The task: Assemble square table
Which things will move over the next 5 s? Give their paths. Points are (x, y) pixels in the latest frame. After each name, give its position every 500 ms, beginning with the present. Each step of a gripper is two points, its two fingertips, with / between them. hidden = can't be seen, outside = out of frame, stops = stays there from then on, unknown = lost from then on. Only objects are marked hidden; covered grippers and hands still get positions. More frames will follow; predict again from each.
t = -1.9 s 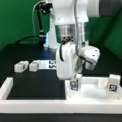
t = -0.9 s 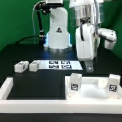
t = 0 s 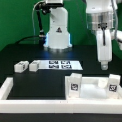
white square tabletop: (93, 90) (93, 90) (93, 90) (93, 90) (93, 90) (93, 90) (93, 90) (93, 90) (86, 89) (77, 87) (73, 85)
white table leg: (75, 86) (75, 86) (75, 86) (75, 86) (75, 86) (76, 86) (77, 87) (77, 87) (75, 85) (74, 84) (82, 82)
white table leg: (113, 87) (113, 87) (113, 87) (113, 87) (113, 87) (114, 87) (115, 87) (115, 87) (109, 83) (101, 77) (96, 72)
gripper: (103, 60)/(105, 68) (102, 62)/(104, 70) (92, 68)/(95, 75) (88, 75)/(91, 82) (86, 77)/(89, 85) (87, 79)/(88, 82) (88, 80)/(88, 81) (88, 80)/(88, 81) (76, 77)/(76, 77) (66, 77)/(67, 78) (58, 78)/(59, 78)

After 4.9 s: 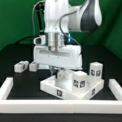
white square tabletop: (72, 85) (77, 84) (76, 83) (74, 82) (66, 81) (74, 84) (84, 86) (92, 88) (93, 89) stops
white table leg: (79, 83) (94, 79) (96, 75) (96, 71) (87, 69) (88, 68) (95, 69) (103, 71) (103, 72) stops
white table leg: (96, 73) (97, 69) (87, 66) (79, 64) hidden (60, 66) (65, 68) (72, 70) (72, 71) (72, 72) (72, 72)
gripper: (55, 77)/(56, 78) (57, 78)/(59, 79) (54, 82)/(55, 82) (55, 84)/(57, 83) (56, 87)/(57, 87) (79, 91)/(79, 90) (79, 91)/(79, 91) (94, 94)/(94, 93) (94, 97)/(93, 96) (95, 100)/(91, 93) (95, 101)/(91, 92)

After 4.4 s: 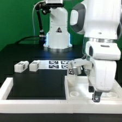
gripper: (95, 100)/(91, 93) (95, 101)/(91, 92) (76, 85)/(74, 79) (64, 75)/(67, 70) (41, 64)/(52, 61) (36, 62)/(53, 60) (25, 61)/(42, 60) (26, 61)/(44, 60) (26, 59)/(42, 59) (27, 60)/(42, 61) (26, 61)/(41, 62)

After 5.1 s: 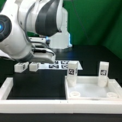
white table leg: (35, 66) (35, 66) (35, 66) (36, 66) (37, 66) (38, 64) (39, 58) (41, 53) (48, 50) (72, 54) (94, 57)
gripper: (26, 61)/(41, 62) (29, 63)/(43, 64) (29, 65)/(43, 66) (30, 66)/(44, 67) (33, 66)/(40, 66) (34, 65)/(40, 65) (36, 51)/(42, 51) (41, 50)/(49, 50) (38, 48)/(47, 48) (69, 50)/(79, 50) (87, 51)/(97, 51)

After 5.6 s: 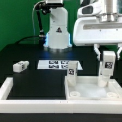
white table leg: (108, 65) (111, 69) (112, 74) (113, 80) (114, 83) (115, 83) stops
gripper: (103, 59)/(114, 59) (107, 64)/(117, 64) (109, 71)/(119, 71) (110, 75)/(120, 75) (111, 78)/(121, 79) (111, 79)/(121, 79) (105, 79)/outside (105, 79)/outside (98, 77)/(120, 79) (102, 78)/outside (105, 83)/outside

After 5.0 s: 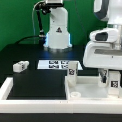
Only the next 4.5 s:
gripper: (105, 83)/outside (111, 83)/(121, 85) (109, 83)/(116, 86) (109, 83)/(115, 86) (105, 82)/(120, 88) (104, 83)/(121, 89) (109, 79)/outside (105, 81)/outside (108, 82)/outside (113, 81)/outside

